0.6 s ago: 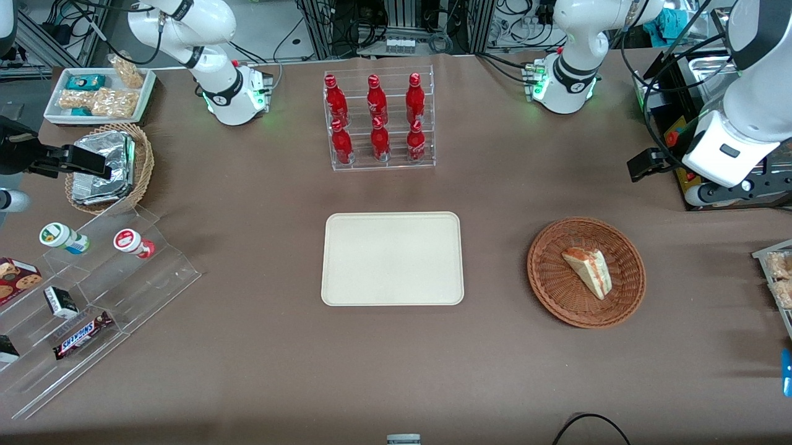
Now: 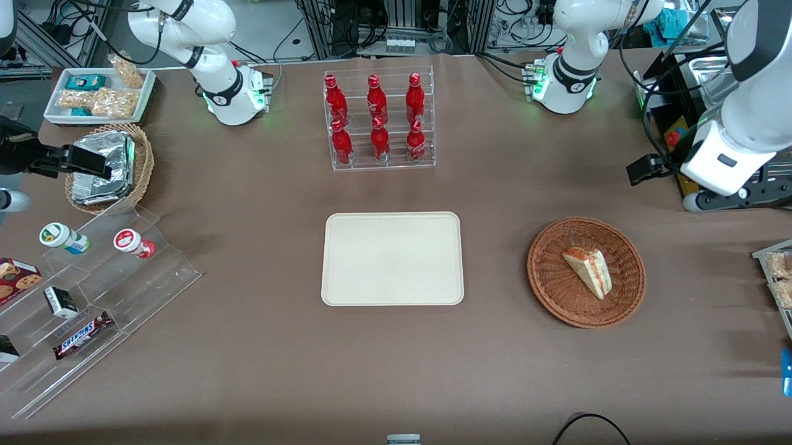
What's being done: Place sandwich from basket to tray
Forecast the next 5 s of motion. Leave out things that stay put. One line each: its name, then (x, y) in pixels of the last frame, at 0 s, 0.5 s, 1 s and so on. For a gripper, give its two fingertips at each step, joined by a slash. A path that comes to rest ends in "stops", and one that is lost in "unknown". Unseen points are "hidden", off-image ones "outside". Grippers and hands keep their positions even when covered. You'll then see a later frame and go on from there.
triangular sandwich: (589, 271) (589, 271) (589, 271) (589, 271) (589, 271) (589, 271) (546, 267) (458, 257) (407, 250) (393, 249) (392, 250)
gripper: (633, 181)/(682, 172) (614, 233)/(651, 216) (597, 262)/(621, 237) (587, 269)/(611, 245) (580, 269)/(602, 246) (584, 266)/(597, 253) (551, 268)/(557, 264) (449, 244)/(454, 243) (400, 237)/(406, 236) (391, 235)/(397, 234) (383, 244)/(413, 238)

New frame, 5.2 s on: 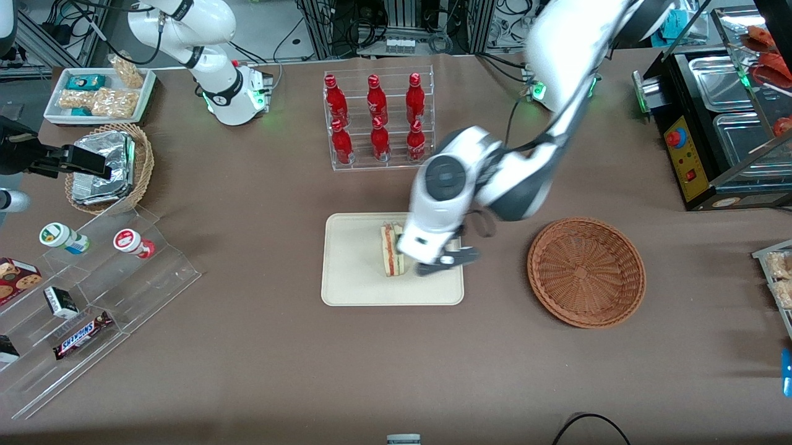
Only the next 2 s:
gripper: (412, 252)/(448, 241) (549, 208)/(594, 196) (654, 158)/(707, 151) (643, 153)/(699, 148) (653, 142)/(706, 136)

